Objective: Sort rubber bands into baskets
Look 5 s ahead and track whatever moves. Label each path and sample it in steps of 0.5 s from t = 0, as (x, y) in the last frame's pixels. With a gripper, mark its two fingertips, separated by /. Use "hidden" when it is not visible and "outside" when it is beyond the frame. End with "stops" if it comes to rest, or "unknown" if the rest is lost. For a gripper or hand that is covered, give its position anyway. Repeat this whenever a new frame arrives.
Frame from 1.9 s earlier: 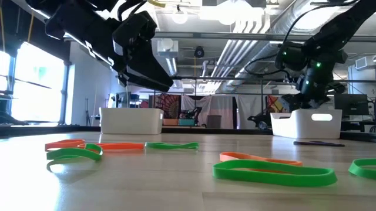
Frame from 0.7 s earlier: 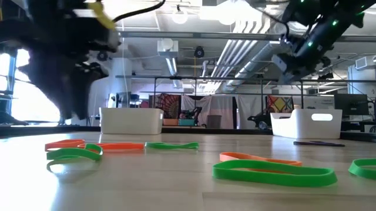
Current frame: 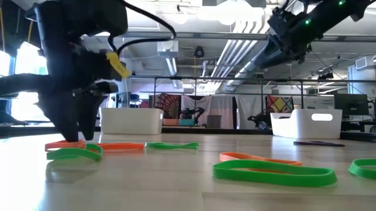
orange rubber band: (65, 145) (83, 141) (109, 134) (157, 113) (186, 89) (197, 86) (227, 89) (275, 94) (305, 109) hidden hidden
robot's left gripper: (90, 140)/(76, 144) (89, 141)/(88, 141) (135, 125)/(135, 125) (164, 97)/(164, 97) (190, 67)/(190, 67) (196, 59)/(196, 58) (208, 48)/(211, 41) (199, 44)/(201, 36) (196, 49)/(198, 42) (196, 50)/(198, 43) (194, 58)/(196, 53)
robot's right gripper: (255, 65)/(259, 68) (259, 57)/(259, 58) (258, 48)/(257, 49) (236, 62)/(235, 72) (197, 73)/(201, 83) (186, 77)/(187, 78) (212, 81)/(212, 81) (276, 88)/(276, 88) (305, 110)/(305, 110) (305, 111)/(312, 108) (283, 89)/(292, 89)

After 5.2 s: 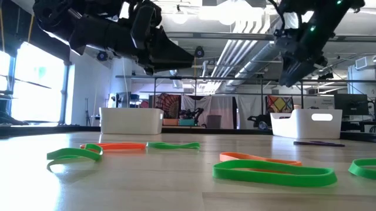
thin black band: (319, 144) (319, 144) (319, 144) (318, 144) (317, 144) (317, 142) (318, 138) (264, 125) (228, 110) (211, 98) (194, 89)
robot's left gripper: (193, 64)/(195, 60) (193, 64)/(195, 59) (193, 64)/(195, 58) (193, 63)/(195, 57) (194, 56)/(193, 47) (193, 59)/(192, 51) (193, 61)/(193, 53) (194, 59)/(194, 51) (200, 54)/(201, 47) (209, 60)/(211, 59) (213, 62)/(213, 62)
robot's right gripper: (281, 85)/(288, 86) (299, 110)/(307, 111) (316, 145)/(324, 139) (310, 142)/(310, 142) (283, 113)/(283, 113) (323, 143)/(322, 139) (319, 148)/(319, 148) (254, 112)/(254, 112) (221, 78)/(221, 78) (215, 59)/(215, 59) (214, 52)/(214, 52)

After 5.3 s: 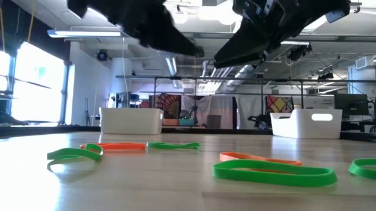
robot's left gripper: (203, 54)/(203, 54) (119, 4)/(119, 4) outside outside outside outside outside outside outside (138, 89)/(130, 82) (159, 132)/(151, 134)
robot's right gripper: (216, 60)/(216, 65) (216, 64)/(217, 71) (210, 66)/(210, 68) (209, 64)/(209, 64) (209, 64)/(209, 64) (209, 65)/(209, 65) (210, 67)/(210, 67) (217, 78)/(218, 81) (219, 78)/(220, 84) (220, 80)/(221, 84) (221, 81)/(222, 85)

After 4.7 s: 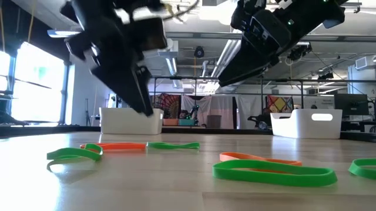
green rubber band: (173, 145) (173, 145) (175, 145) (159, 121) (143, 97) hidden hidden hidden hidden hidden hidden
orange rubber band: (113, 147) (113, 145) (113, 147) (113, 147) (113, 147) (113, 147) (113, 147) (113, 147) (113, 147) (116, 145) (132, 138)
robot's left gripper: (151, 113)/(143, 110) (158, 144)/(150, 148) (160, 149)/(159, 149) (157, 107)/(157, 107) (141, 84)/(141, 84) (134, 110)/(134, 110) (147, 101)/(150, 101) (138, 100)/(135, 97) (98, 140)/(89, 140) (94, 153)/(87, 155) (111, 140)/(111, 140)
robot's right gripper: (220, 80)/(221, 85) (222, 82)/(222, 86) (222, 82)/(222, 86) (220, 82)/(222, 85) (221, 83)/(222, 86) (221, 83)/(222, 86) (221, 83)/(222, 86) (221, 84)/(222, 87) (221, 83)/(222, 86) (221, 83)/(222, 86) (217, 72)/(216, 79)

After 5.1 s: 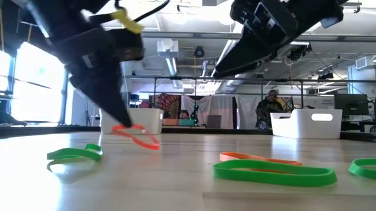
orange rubber band: (136, 137) (194, 94) (211, 82) (252, 78) (285, 87) (300, 103) (300, 112) hidden hidden hidden hidden
green rubber band: (75, 153) (75, 153) (75, 153) (75, 153) (75, 153) (75, 153) (75, 153) (75, 153) (75, 153) (78, 151) (97, 137)
robot's left gripper: (128, 129)/(128, 129) (185, 87)/(185, 87) (194, 77)/(194, 76) (197, 71)/(204, 64) (197, 71)/(204, 65) (194, 75)/(199, 73) (190, 87)/(191, 87) (142, 94)/(142, 94) (107, 132)/(90, 134) (99, 151)/(77, 155) (93, 147)/(93, 147)
robot's right gripper: (217, 71)/(216, 77) (201, 86)/(203, 91) (203, 90)/(203, 90) (242, 78)/(243, 78) (293, 80)/(293, 80) (303, 99)/(303, 99) (300, 113)/(300, 113) (297, 117)/(300, 116) (292, 113)/(302, 108) (284, 92)/(294, 90) (282, 77)/(292, 77)

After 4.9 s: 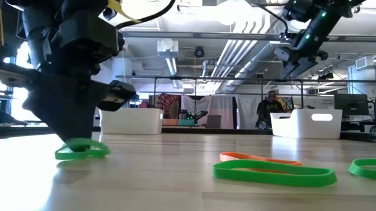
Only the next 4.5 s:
green rubber band: (82, 149) (156, 89) (143, 88) (135, 103) hidden hidden hidden hidden hidden hidden
robot's left gripper: (85, 153)/(84, 153) (145, 85)/(145, 85) (137, 81)/(137, 81) (131, 97)/(131, 97) (144, 89)/(146, 89) (163, 57)/(164, 54) (169, 45)/(167, 41) (174, 61)/(172, 58) stops
robot's right gripper: (282, 79)/(292, 78) (279, 75)/(289, 75) (273, 71)/(281, 72) (269, 68)/(276, 70) (267, 61)/(270, 65) (269, 59)/(264, 66) (351, 99)/(323, 107) outside outside outside/(354, 152)

